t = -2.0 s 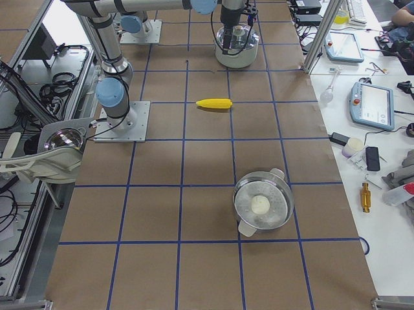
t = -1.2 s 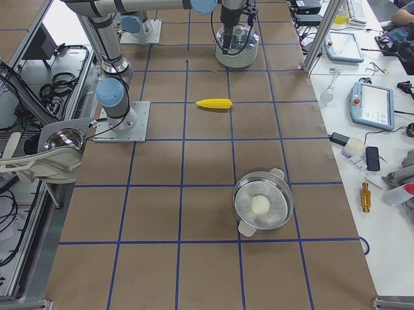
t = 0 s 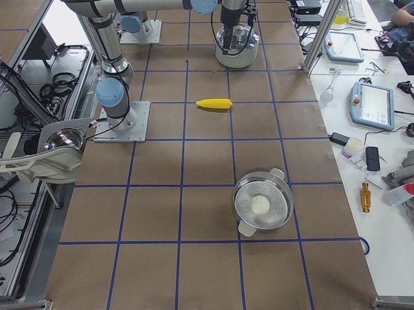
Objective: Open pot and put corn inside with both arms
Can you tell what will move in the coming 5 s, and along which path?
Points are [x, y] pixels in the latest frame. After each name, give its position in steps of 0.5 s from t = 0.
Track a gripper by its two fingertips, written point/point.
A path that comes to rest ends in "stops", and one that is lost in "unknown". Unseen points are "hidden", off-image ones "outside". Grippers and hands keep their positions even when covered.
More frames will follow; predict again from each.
left gripper: [225, 53]/[225, 48] [225, 53]/[225, 48] [225, 53]/[225, 48] [225, 53]/[225, 48] [225, 53]/[225, 48] [225, 53]/[225, 48] [226, 53]/[226, 48] [227, 53]/[227, 48] [228, 59]/[228, 54] [226, 76]/[226, 70] [222, 95]/[222, 89]

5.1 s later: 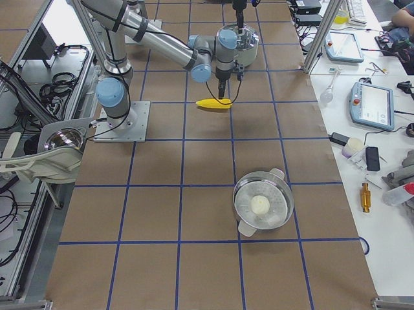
yellow corn cob: [215, 103] [215, 103] [215, 103] [219, 101] [227, 82] [235, 59] [243, 35] [238, 35] [238, 40] [237, 46] [237, 46]
glass pot lid: [237, 36] [238, 30] [239, 24] [241, 6] [238, 5] [235, 9] [231, 14] [230, 17] [229, 18] stops
left gripper: [221, 99]/[221, 93] [220, 104]/[220, 97] [220, 108]/[220, 101] [224, 106]/[224, 99] [232, 87]/[232, 80] [240, 63]/[239, 57] [247, 39]/[247, 34] [243, 39]/[243, 33] [245, 41]/[244, 35] [246, 43]/[246, 37] [232, 56]/[232, 50]
right gripper: [241, 32]/[240, 27] [242, 27]/[241, 22] [243, 22]/[242, 18] outside outside outside outside outside outside outside outside

